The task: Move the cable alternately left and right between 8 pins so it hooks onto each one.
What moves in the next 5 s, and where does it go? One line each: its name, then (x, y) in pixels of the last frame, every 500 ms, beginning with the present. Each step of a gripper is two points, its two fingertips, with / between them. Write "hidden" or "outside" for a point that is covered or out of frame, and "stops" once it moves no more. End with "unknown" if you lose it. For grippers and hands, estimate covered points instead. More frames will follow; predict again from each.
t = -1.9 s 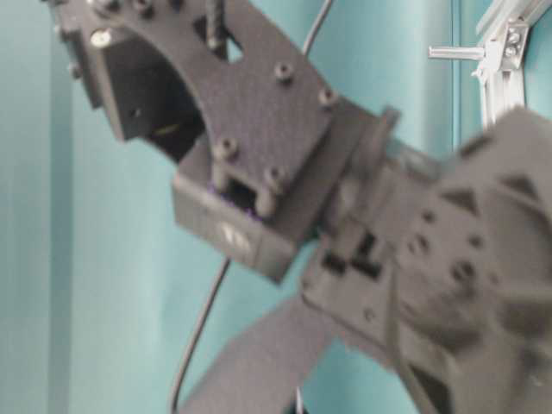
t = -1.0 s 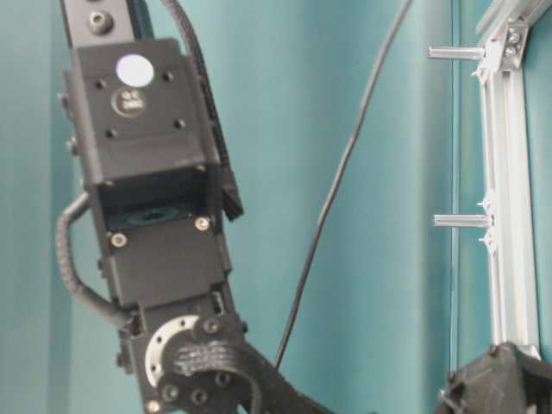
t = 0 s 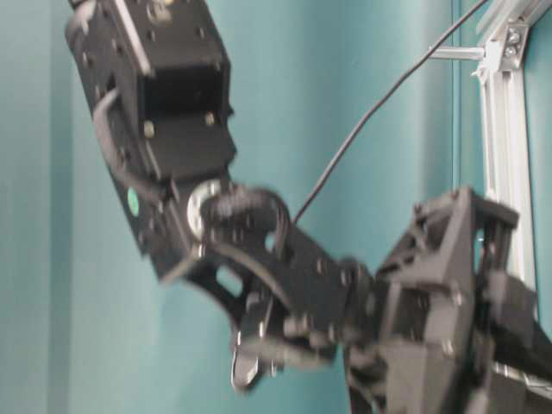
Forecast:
white flat cable: hidden (540, 243) (507, 316) (523, 385) hidden hidden (451, 406) (458, 378) (458, 354) (464, 330) (472, 297)
robot's right gripper: outside (528, 262)/(534, 239) (462, 331)/(466, 311) outside/(511, 410) outside outside outside/(436, 405) (437, 377)/(440, 360) (440, 326)/(443, 309) (454, 343)/(458, 324) (497, 341)/(498, 322)

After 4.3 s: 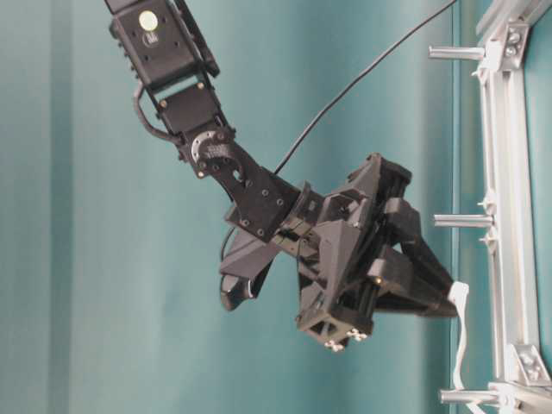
white flat cable: (461, 343) (469, 310) (477, 277) (485, 244) (459, 217) (448, 214) (446, 209) (451, 206) (463, 210) (478, 215) (481, 206)
robot's right gripper: (449, 318)/(453, 301) (470, 349)/(472, 331) (469, 256)/(471, 239) (486, 104)/(487, 91) (432, 72)/(433, 60) (413, 34)/(413, 23) outside (374, 48)/(372, 39) (399, 53)/(398, 46) (423, 65)/(422, 58) (435, 20)/(435, 11)

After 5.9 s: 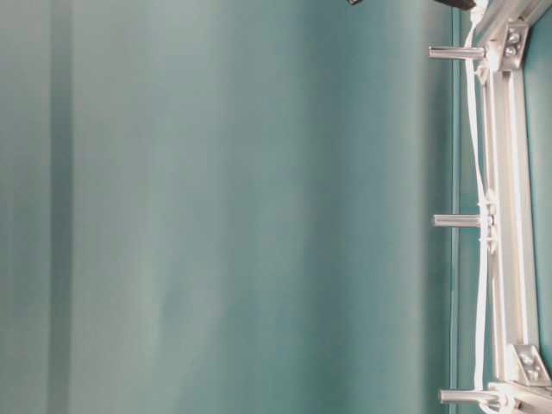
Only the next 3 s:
robot's right gripper: (469, 2)/outside (459, 19)/outside outside outside outside outside outside

